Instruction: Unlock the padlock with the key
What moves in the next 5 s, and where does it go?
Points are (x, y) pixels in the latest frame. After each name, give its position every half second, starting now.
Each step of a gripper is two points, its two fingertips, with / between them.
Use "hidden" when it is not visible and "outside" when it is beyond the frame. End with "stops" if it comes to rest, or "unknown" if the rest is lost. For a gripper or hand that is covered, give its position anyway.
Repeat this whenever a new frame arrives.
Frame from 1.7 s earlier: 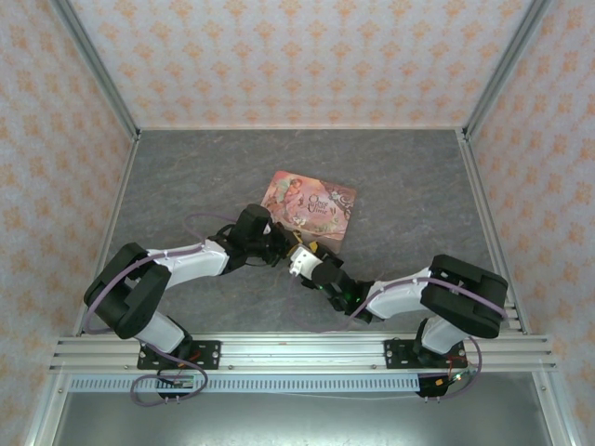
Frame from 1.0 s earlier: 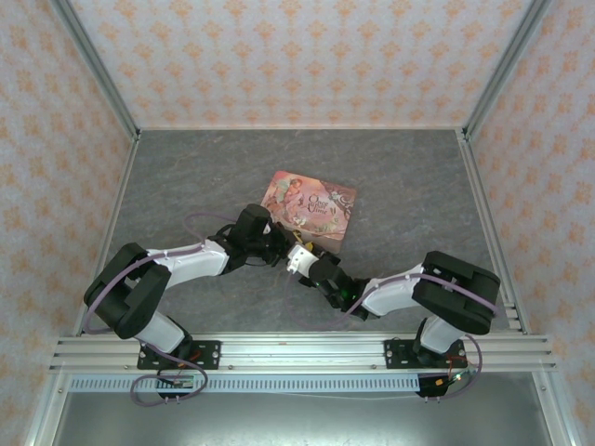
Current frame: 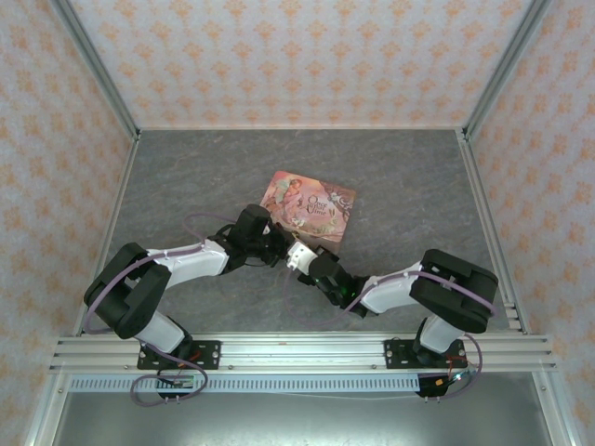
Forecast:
pink illustrated box: (305, 210) (305, 209) (305, 208) (305, 209) (304, 211) (304, 211) (304, 211) (304, 211) (304, 211) (303, 207) (292, 209)
small metal key: hidden hidden hidden hidden hidden hidden hidden (301, 259) (282, 251) (287, 249) (292, 249)
robot's left gripper: (298, 245)/(298, 245) (297, 244)/(298, 244) (298, 244)/(298, 244) (292, 244)/(299, 236) (264, 240)/(277, 227) (245, 237)/(261, 222) (239, 226)/(259, 209) (241, 219)/(262, 205) (244, 224)/(266, 211) (244, 227)/(265, 215) (243, 241)/(264, 229)
robot's right gripper: (302, 248)/(303, 247) (302, 247)/(303, 246) (303, 247)/(303, 246) (306, 245)/(307, 245) (309, 249)/(309, 249) (306, 253)/(307, 253) (307, 255)/(307, 255) (305, 254)/(310, 257) (305, 249)/(317, 254) (314, 233)/(329, 239) (313, 222)/(328, 225)

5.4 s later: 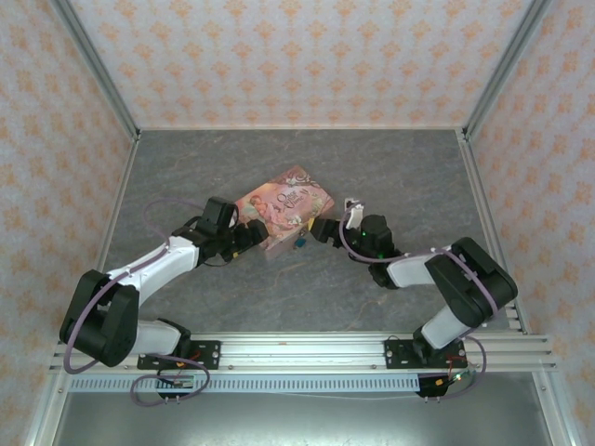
robot's right gripper: (311, 220)/(325, 221) (307, 233)/(323, 232) (295, 233)/(307, 233) (293, 235)/(303, 235) (294, 237)/(301, 237) (297, 239)/(302, 239) (298, 240)/(302, 240) (301, 240)/(302, 240) (303, 240)/(303, 240) (307, 235)/(307, 235) (308, 231)/(308, 232)

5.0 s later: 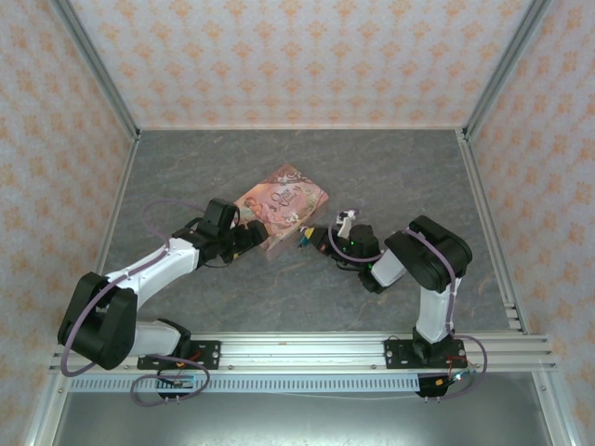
small blue padlock: (304, 239) (310, 229) (323, 229) (338, 239) (343, 264) (320, 285) (308, 282) stops
small metal key: (300, 248) (305, 237) (319, 238) (335, 249) (342, 274) (320, 293) (308, 291) stops
robot's left gripper: (242, 249)/(263, 236) (240, 250)/(262, 237) (235, 249)/(258, 235) (226, 232)/(249, 221) (199, 214)/(228, 199) (191, 228)/(220, 213) (191, 236)/(220, 221) (183, 233)/(215, 221) (162, 231)/(198, 223) (166, 231)/(201, 224) (180, 218)/(214, 217)
robot's right gripper: (308, 231)/(308, 232) (313, 223)/(313, 224) (324, 223)/(324, 223) (344, 232)/(344, 232) (349, 261)/(349, 261) (318, 277)/(318, 277) (304, 273)/(306, 273) (312, 237)/(333, 237) (379, 211)/(413, 216) (398, 214)/(430, 220) (400, 208)/(431, 214)

